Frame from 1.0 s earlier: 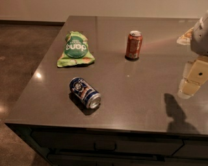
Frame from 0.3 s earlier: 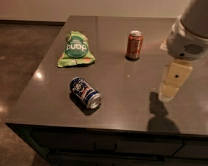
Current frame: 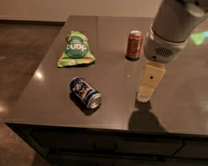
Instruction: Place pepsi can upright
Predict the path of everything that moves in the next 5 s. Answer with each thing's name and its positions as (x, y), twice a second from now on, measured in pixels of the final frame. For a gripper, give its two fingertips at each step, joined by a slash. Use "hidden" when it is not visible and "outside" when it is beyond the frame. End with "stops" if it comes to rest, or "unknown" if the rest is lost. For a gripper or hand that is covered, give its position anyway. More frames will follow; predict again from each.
blue Pepsi can: (85, 93) (85, 93) (85, 93) (85, 93) (85, 93) (85, 93) (85, 93) (86, 92) (89, 92) (91, 83) (92, 75)
robot gripper: (142, 100)/(146, 52) (115, 100)/(127, 57) (98, 101)/(118, 63) (85, 103)/(113, 68) (72, 104)/(108, 74) (70, 103)/(104, 75) (68, 102)/(99, 76) (69, 100)/(95, 77) (76, 95)/(90, 81) (78, 85)/(89, 73) (79, 76)/(87, 65)

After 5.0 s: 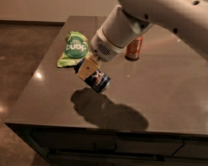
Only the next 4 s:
blue Pepsi can: (92, 75) (93, 73) (92, 73) (92, 74) (91, 77) (91, 79) stops
robot gripper: (79, 76)/(87, 65) (80, 74)/(87, 61) (82, 74)/(88, 58) (83, 75)/(89, 58) (84, 78)/(89, 59) (85, 82)/(90, 62) (86, 83)/(90, 64) (87, 83)/(92, 64) (87, 82)/(93, 64)

